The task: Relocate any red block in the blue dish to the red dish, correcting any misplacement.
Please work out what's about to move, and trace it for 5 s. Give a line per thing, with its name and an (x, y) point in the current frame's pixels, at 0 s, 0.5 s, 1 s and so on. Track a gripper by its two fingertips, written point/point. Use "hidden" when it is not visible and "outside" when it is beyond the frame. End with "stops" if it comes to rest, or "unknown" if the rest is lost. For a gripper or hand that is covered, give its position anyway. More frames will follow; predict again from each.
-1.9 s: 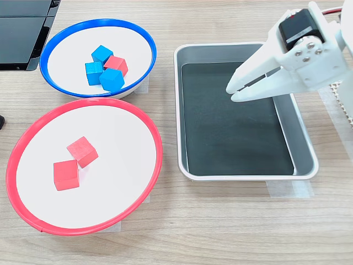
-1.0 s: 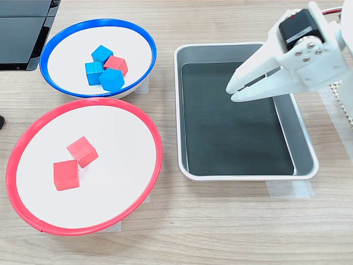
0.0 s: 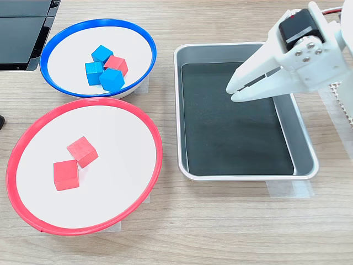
red block: (116, 66) (116, 66) (116, 66) (116, 66) (116, 66) (115, 66) (114, 65) (114, 65) (127, 68) (127, 66) (102, 51)
blue block: (102, 55) (102, 55) (102, 55) (102, 55) (102, 55) (102, 55) (102, 55) (102, 56) (109, 57) stops
gripper: (234, 95)/(234, 95) (234, 95)/(234, 95) (210, 43)/(210, 43) (137, 39)/(134, 37) (124, 58)/(117, 54) (126, 67)/(118, 61) (122, 71)/(113, 64) (126, 76)/(116, 70) (139, 79)/(129, 74) (135, 77)/(134, 76) (98, 41)/(98, 40)

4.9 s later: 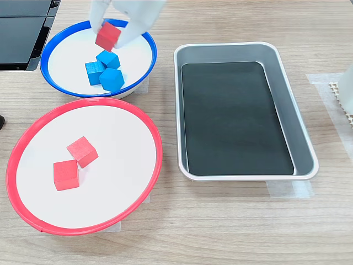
red block: (108, 36) (77, 107) (104, 148) (101, 160) (98, 173) stops
gripper: (109, 45)/(108, 44) (85, 118)/(84, 117) (114, 156)/(114, 156) (115, 166)/(114, 166) (117, 163)/(97, 163) (75, 76)/(60, 70) outside (182, 5)/(182, 5) (235, 60)/(235, 60) (245, 81)/(244, 81) (247, 91)/(246, 91)

